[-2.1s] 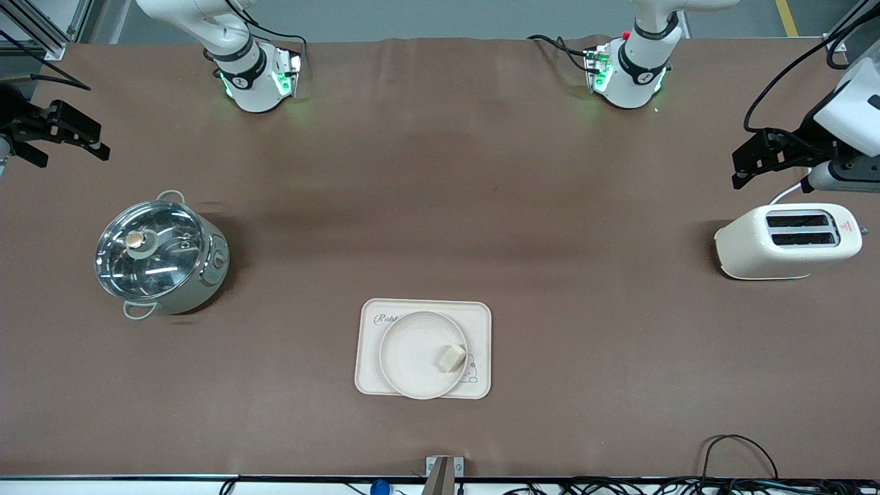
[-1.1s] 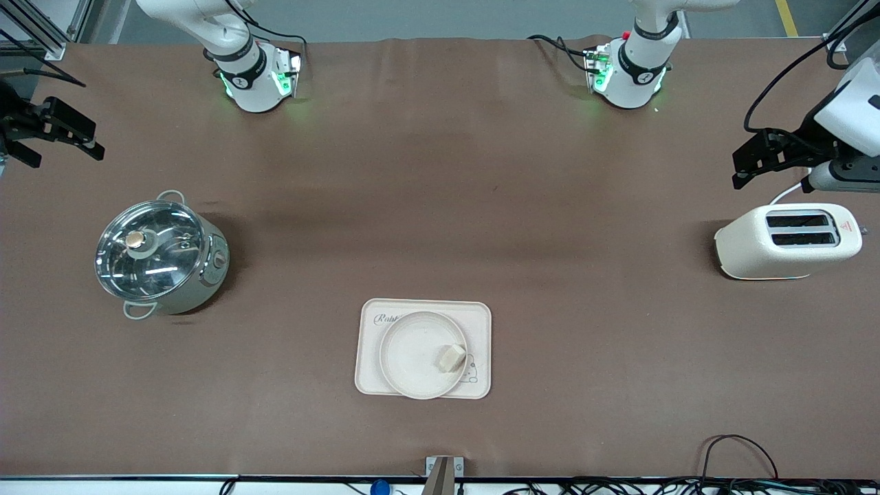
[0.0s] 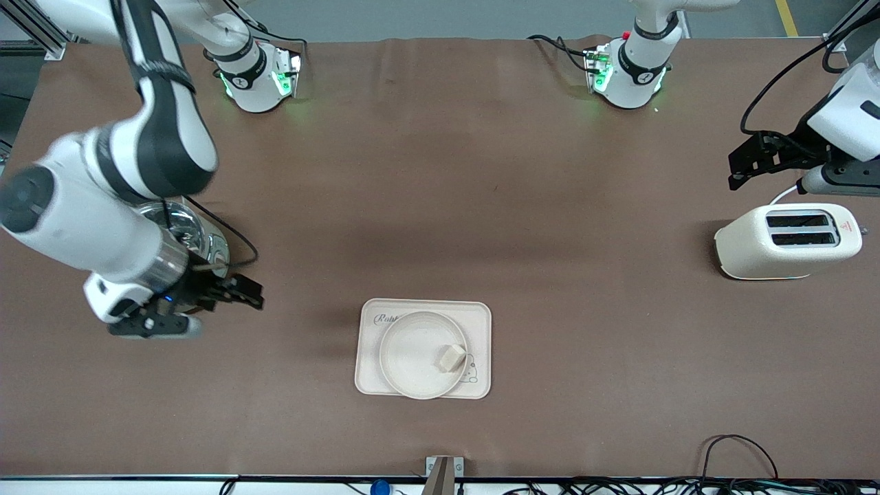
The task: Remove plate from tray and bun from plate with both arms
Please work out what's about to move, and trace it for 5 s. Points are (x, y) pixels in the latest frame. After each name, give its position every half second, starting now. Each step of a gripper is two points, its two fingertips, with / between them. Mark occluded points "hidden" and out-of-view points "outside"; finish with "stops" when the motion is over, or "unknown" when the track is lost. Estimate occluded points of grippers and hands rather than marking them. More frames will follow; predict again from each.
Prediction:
round cream plate: (424, 355) (424, 355) (424, 355) (424, 355) (424, 355) (423, 353) (420, 349) (418, 346) (430, 298) (443, 258) (447, 246)
small pale bun: (451, 357) (451, 357) (451, 357) (451, 357) (451, 357) (444, 352) (427, 339) (409, 326) (413, 284) (424, 247) (430, 236)
robot's right gripper: (214, 306)/(259, 305) (309, 344)/(346, 345) (354, 352)/(382, 352) (368, 345)/(389, 345) (376, 344)/(391, 345) (381, 345)/(388, 345) (383, 346)/(384, 346) (376, 344)/(378, 344) (385, 305)/(386, 305) (401, 264)/(402, 263) (406, 257)/(408, 256)

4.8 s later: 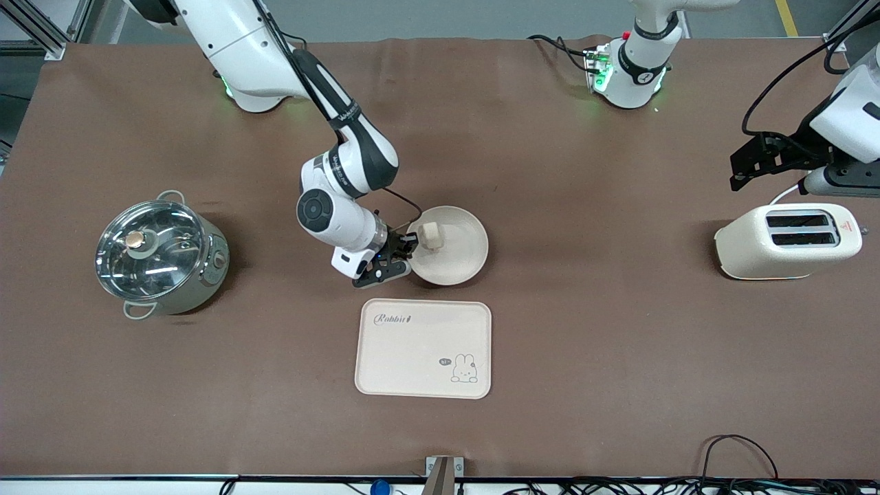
robot's left gripper: (735, 186)/(797, 189) (727, 185)/(785, 187) (695, 180)/(750, 176) (638, 167)/(692, 160) (510, 207)/(557, 197) (431, 245)/(468, 233) (406, 249)/(438, 236) (407, 249)/(437, 237) (421, 247)/(430, 244) (497, 256)/(502, 256) (624, 311)/(628, 311)
robot's right gripper: (407, 255)/(408, 255) (405, 257)/(406, 257) (400, 260)/(405, 259) (381, 266)/(410, 258) (294, 286)/(333, 277) (185, 274)/(230, 269) (141, 242)/(190, 235) (68, 227)/(121, 218) (31, 188)/(89, 179) (45, 185)/(103, 176) (51, 170)/(108, 165)

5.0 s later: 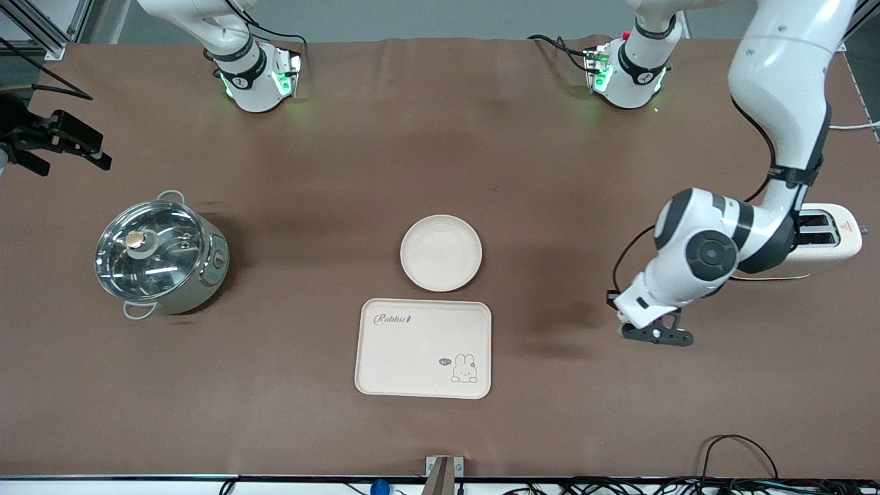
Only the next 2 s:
robot's left gripper: (622, 310)/(626, 310) (616, 312)/(642, 317) (622, 318)/(662, 325) (670, 297)/(723, 304) (729, 205)/(794, 209)

